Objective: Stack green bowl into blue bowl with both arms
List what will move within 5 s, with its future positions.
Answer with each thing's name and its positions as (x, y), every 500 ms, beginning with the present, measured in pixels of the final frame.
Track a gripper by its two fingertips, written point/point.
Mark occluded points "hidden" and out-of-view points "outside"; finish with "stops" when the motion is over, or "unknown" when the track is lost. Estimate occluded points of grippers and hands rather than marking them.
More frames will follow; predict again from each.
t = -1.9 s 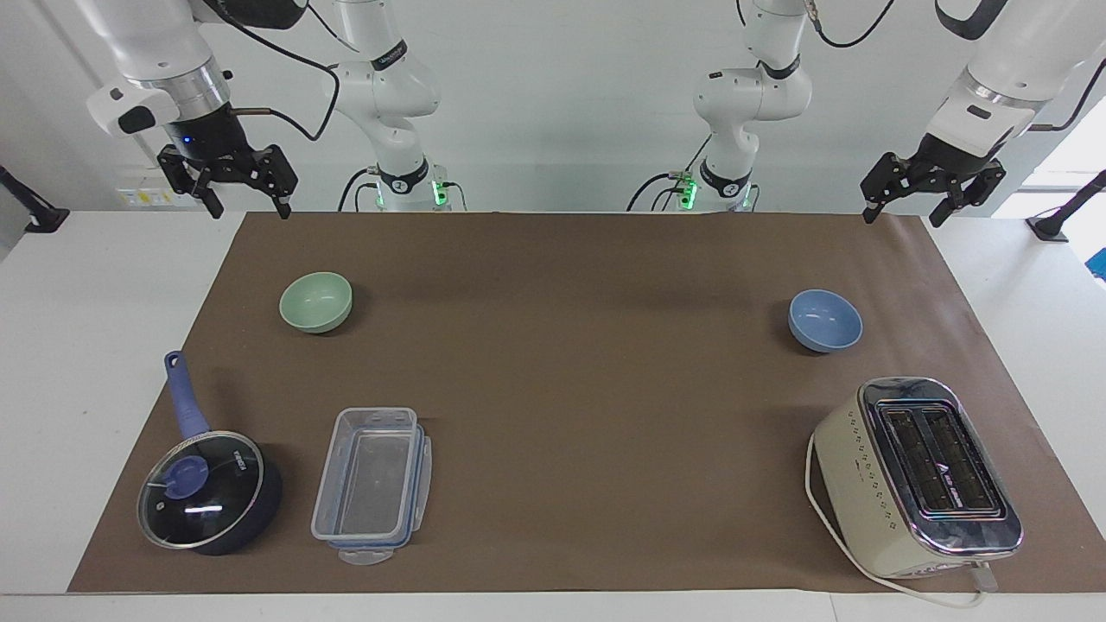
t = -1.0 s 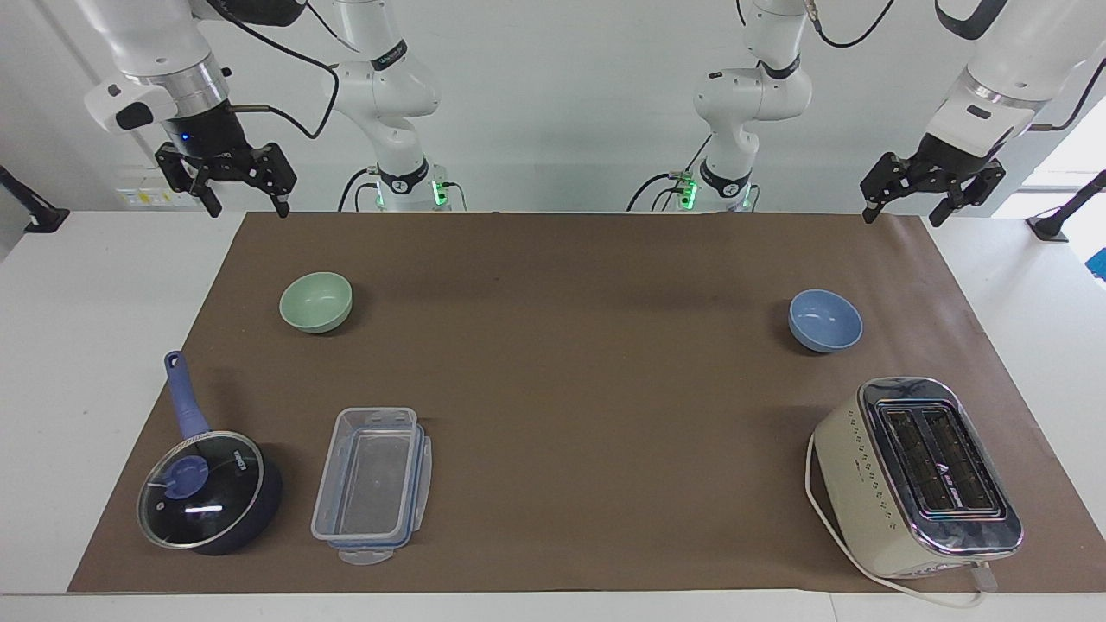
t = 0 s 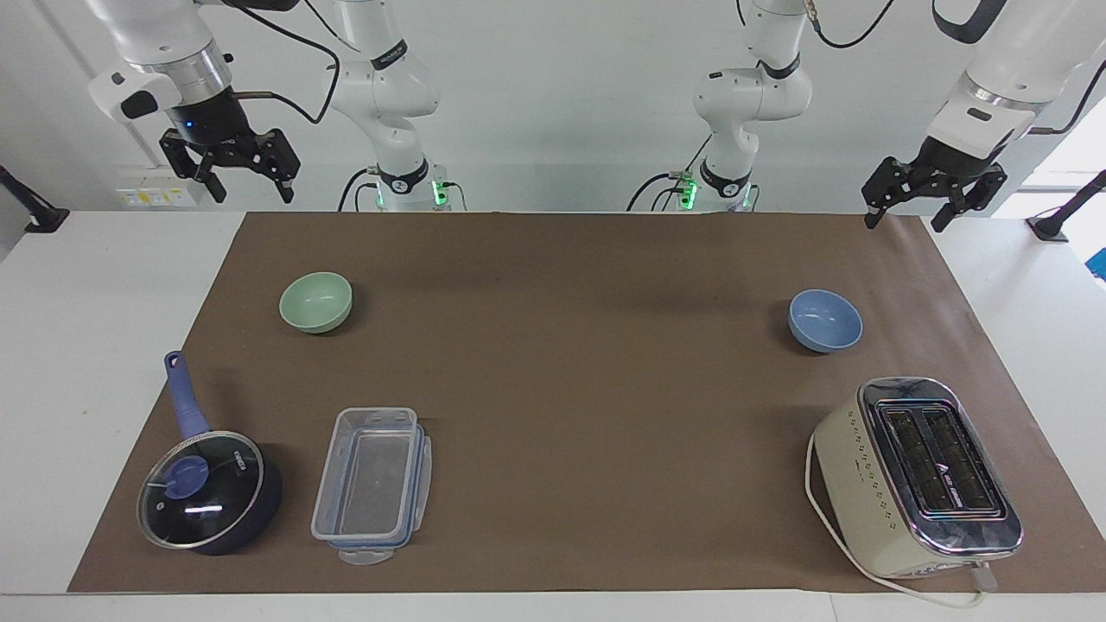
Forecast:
blue bowl: (824, 321) (824, 321) (824, 321) (824, 321) (824, 321) (824, 321) (818, 312) (783, 297) (681, 308) (587, 307) (574, 306)
robot's left gripper: (874, 227)/(935, 229) (874, 238)/(933, 239) (859, 266)/(914, 270) (859, 294)/(906, 302) (848, 321)/(888, 329) (842, 331)/(858, 335) (843, 323)/(845, 323) (809, 310)/(811, 310) (699, 317)/(701, 318) (603, 314)/(606, 314) (590, 310)/(606, 312)

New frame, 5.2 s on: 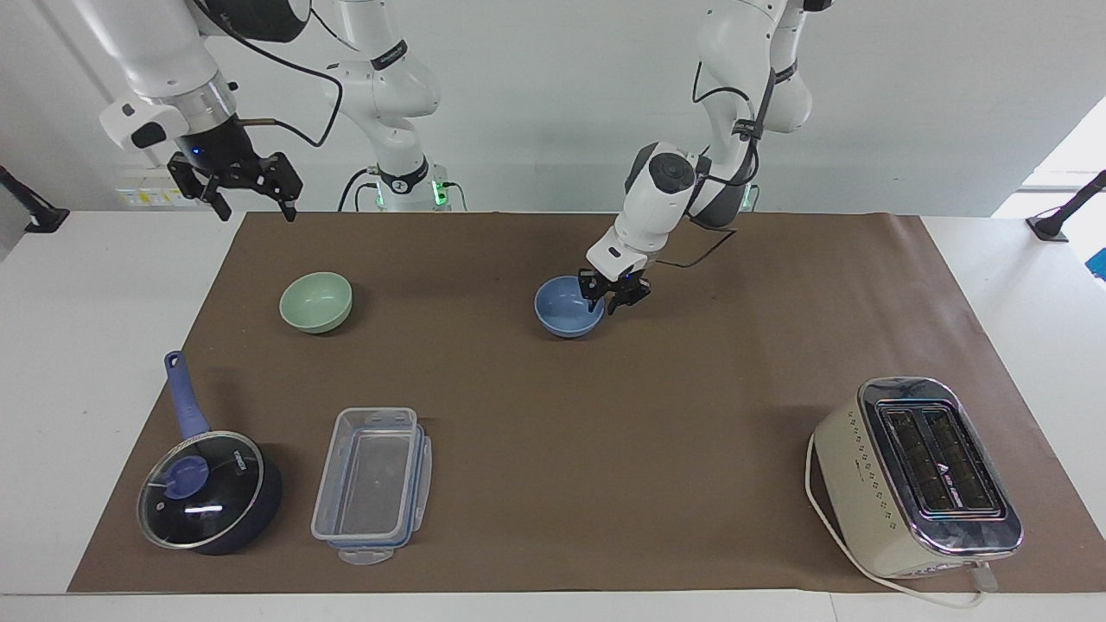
green bowl: (316, 302) (316, 302) (316, 302) (316, 302) (316, 301) (314, 295) (350, 285) (433, 277) (538, 273) (570, 282) (569, 287)
robot's left gripper: (593, 313)/(613, 316) (673, 321)/(722, 326) (798, 276)/(855, 284) (838, 255)/(901, 261) (842, 252)/(904, 258) (850, 250)/(911, 254) stops
robot's right gripper: (231, 234)/(291, 234) (243, 280)/(298, 276) (251, 314)/(301, 306) (257, 318)/(304, 307) (273, 315)/(291, 310) (275, 307)/(277, 306) (291, 300)/(293, 300) (396, 288)/(399, 288) (507, 278)/(509, 278) (534, 287)/(537, 287) (535, 293)/(537, 293)

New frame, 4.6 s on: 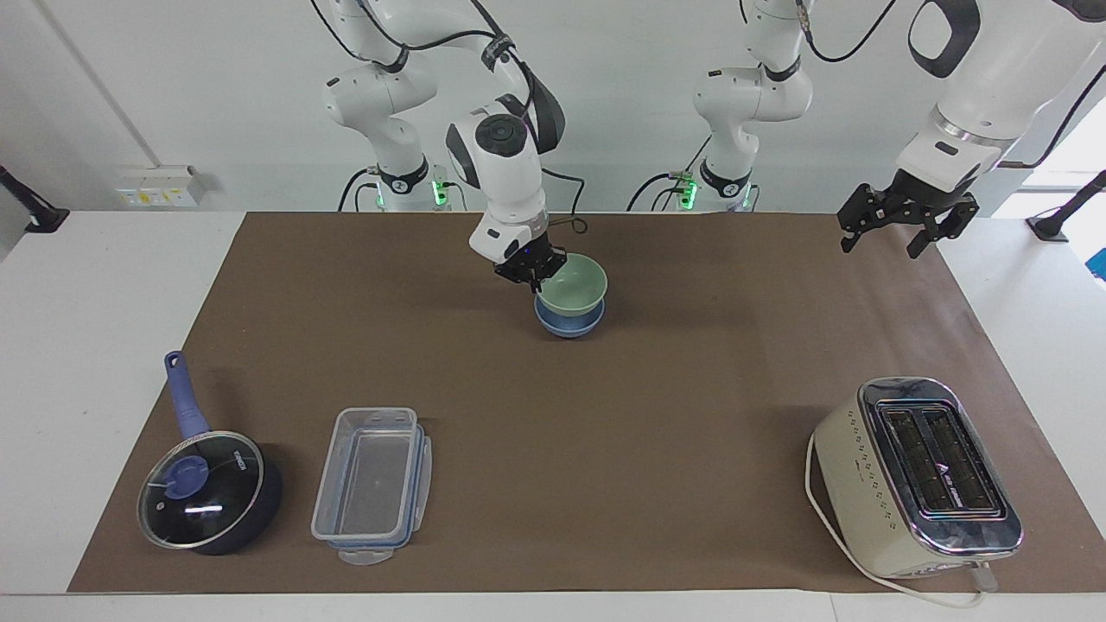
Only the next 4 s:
robot's right gripper: (536, 289)/(538, 289) (535, 294)/(538, 293) (538, 298)/(540, 297) (536, 301)/(542, 300) (520, 306)/(555, 301) (424, 291)/(478, 290) (348, 245)/(407, 249) (262, 201)/(325, 205) (240, 178)/(303, 181)

